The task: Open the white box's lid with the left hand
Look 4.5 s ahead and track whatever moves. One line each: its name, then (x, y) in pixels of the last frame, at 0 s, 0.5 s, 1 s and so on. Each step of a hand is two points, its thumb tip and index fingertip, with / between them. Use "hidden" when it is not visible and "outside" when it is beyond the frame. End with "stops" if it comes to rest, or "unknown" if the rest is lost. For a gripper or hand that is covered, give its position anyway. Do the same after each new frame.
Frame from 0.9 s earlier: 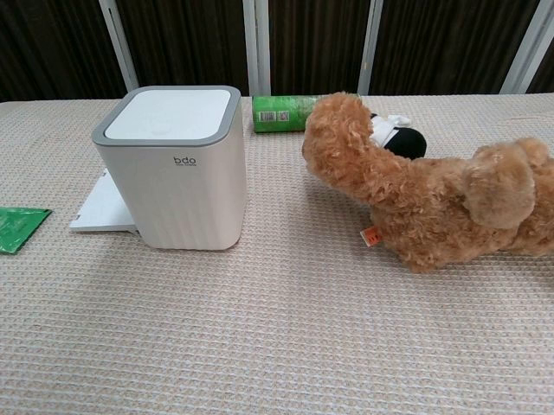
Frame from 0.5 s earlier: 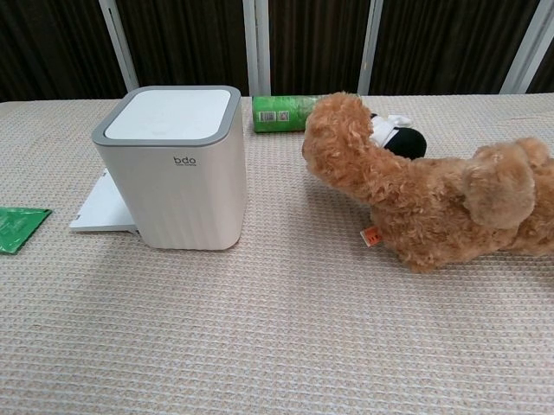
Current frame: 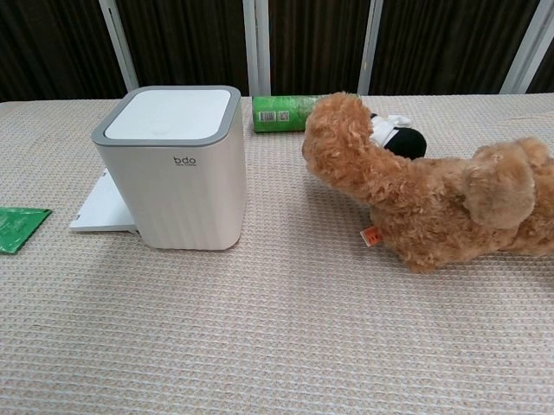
white box lid: (169, 114) (169, 114) (169, 114) (169, 114) (169, 114) (169, 114) (172, 115) (171, 102) (173, 86) (175, 70)
left hand: outside outside outside (22, 99)/(88, 77) (68, 131)/(132, 111) (100, 140)/(159, 119) (112, 150)/(171, 129) (106, 129)/(167, 95) outside outside

